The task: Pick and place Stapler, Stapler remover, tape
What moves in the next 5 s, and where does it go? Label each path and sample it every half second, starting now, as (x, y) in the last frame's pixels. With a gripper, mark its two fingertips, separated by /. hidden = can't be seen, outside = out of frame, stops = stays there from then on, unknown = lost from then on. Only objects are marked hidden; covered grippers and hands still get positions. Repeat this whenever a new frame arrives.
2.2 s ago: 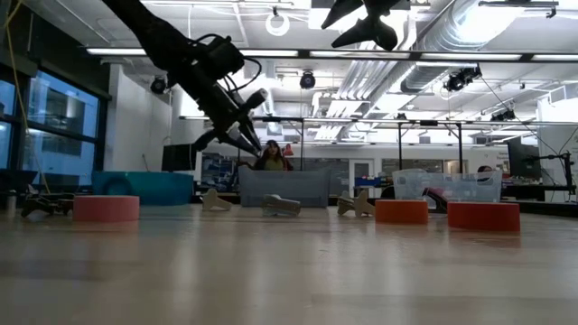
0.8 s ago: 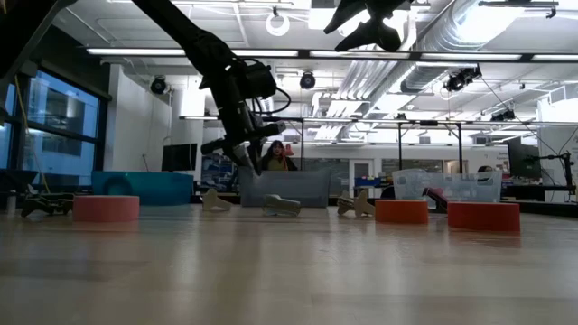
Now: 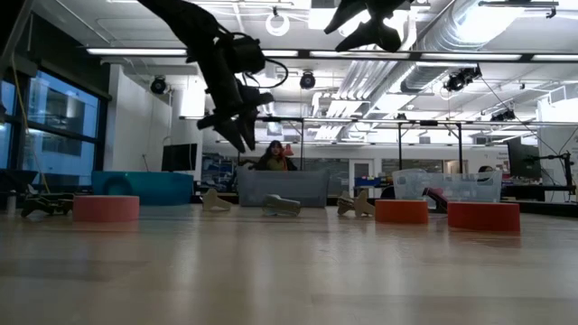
black staple remover: (46, 206) (46, 206) (46, 206) (47, 206) (49, 206) (70, 205) (83, 205) (82, 204) (109, 194) (156, 176) (207, 153)
robot's left gripper: (244, 152)/(253, 149) (200, 145)/(207, 143) (129, 143)/(139, 144) (31, 162)/(52, 172) (42, 180)/(80, 189) (57, 196)/(101, 200) (69, 200)/(110, 203) (60, 210)/(99, 215) (68, 212)/(84, 214) (115, 199)/(129, 199) (217, 163)/(228, 159)

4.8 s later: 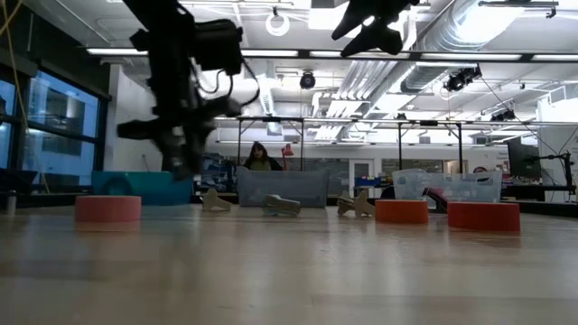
black staple remover: (183, 166) (242, 133) (252, 148) (256, 159) (258, 164) (258, 179) (258, 193) stops
robot's left gripper: (184, 179)/(196, 176) (247, 144)/(255, 139) (256, 153)/(263, 148) (255, 167)/(263, 163) (256, 163)/(266, 160) (255, 163)/(271, 158) (254, 154)/(272, 147) (224, 151)/(238, 145) (233, 146)/(237, 146) (216, 176)/(220, 180) (215, 179)/(218, 185)

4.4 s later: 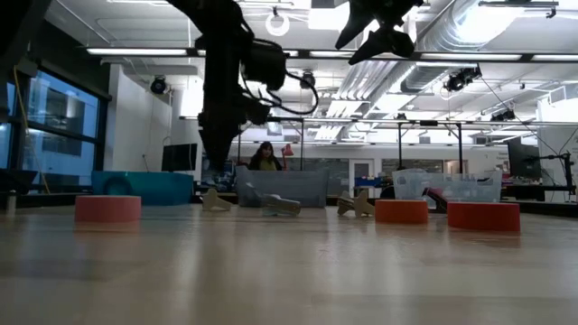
beige staple remover: (215, 201) (215, 201) (215, 201) (215, 201) (215, 201) (212, 200) (218, 190) (265, 150) (280, 147) (269, 162) (266, 167)
robot's left gripper: (214, 169)/(219, 172) (214, 179)/(218, 184) (216, 180)/(221, 185) (214, 195)/(214, 205) (211, 202)/(210, 210) (205, 204)/(205, 207) (203, 198)/(203, 201) (271, 148)/(274, 149) (283, 160)/(289, 161) (269, 170)/(278, 170) (268, 178)/(277, 176)

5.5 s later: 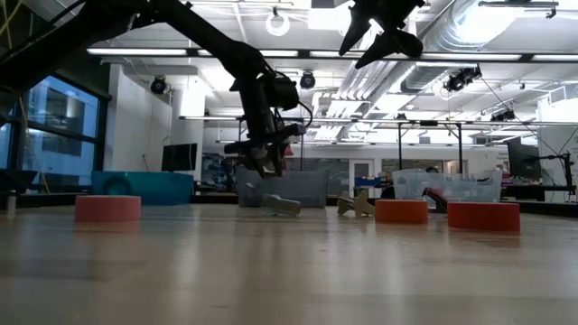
beige staple remover: (268, 168) (272, 186) hidden hidden hidden hidden hidden hidden hidden hidden hidden
pink tape roll: (107, 209) (107, 209) (107, 209) (107, 209) (107, 209) (107, 209) (107, 209) (107, 209) (108, 209) (110, 209) (132, 192)
robot's left gripper: (266, 179)/(279, 176) (264, 180)/(284, 174) (277, 161)/(296, 155) (262, 156)/(280, 154) (246, 138)/(262, 139) (224, 131)/(236, 136) (159, 134)/(178, 135) (84, 172)/(107, 178) (75, 205)/(103, 212) (73, 217)/(97, 221) (104, 209)/(109, 209)
robot's right gripper: (341, 56)/(355, 67) (342, 56)/(356, 68) (342, 56)/(355, 68) (349, 43)/(361, 56) (382, 43)/(393, 53) (414, 52)/(425, 61) (427, 52)/(437, 66) (425, 46)/(432, 60) stops

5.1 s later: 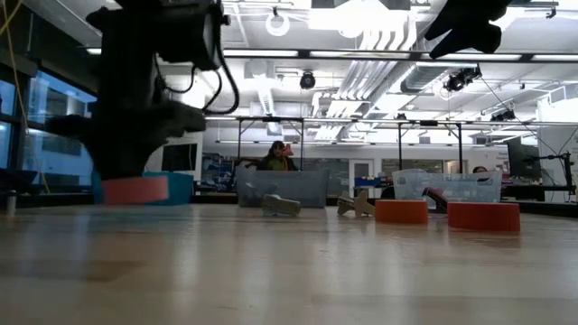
pink tape roll: (135, 190) (187, 145) (200, 137) (185, 145) (169, 150) (164, 164) (164, 167) hidden hidden hidden hidden
robot's left gripper: (116, 202)/(121, 202) (174, 156)/(179, 155) (187, 145)/(191, 145) (174, 150)/(177, 150) (156, 152)/(159, 152) (148, 168)/(153, 168) (148, 168)/(158, 170) (149, 169)/(166, 172) (169, 156)/(185, 157) (202, 110)/(217, 107) (191, 74)/(205, 67)
robot's right gripper: (426, 41)/(430, 57) (426, 41)/(429, 56) (425, 40)/(429, 56) (424, 40)/(428, 56) (422, 42)/(428, 57) (422, 43)/(428, 57) (421, 43)/(428, 57) (421, 43)/(428, 57) (436, 36)/(435, 54) (476, 22)/(460, 48) (542, 9)/(503, 43)

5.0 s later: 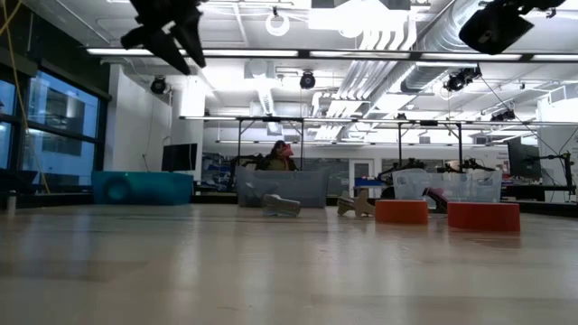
red stapler: hidden hidden hidden hidden hidden hidden hidden hidden hidden (547, 96) (536, 103)
robot's left gripper: (191, 74)/(205, 67) (176, 51)/(187, 38) stops
robot's right gripper: (542, 9)/(503, 43) outside outside outside outside outside outside outside outside outside (562, 126)/(533, 135)

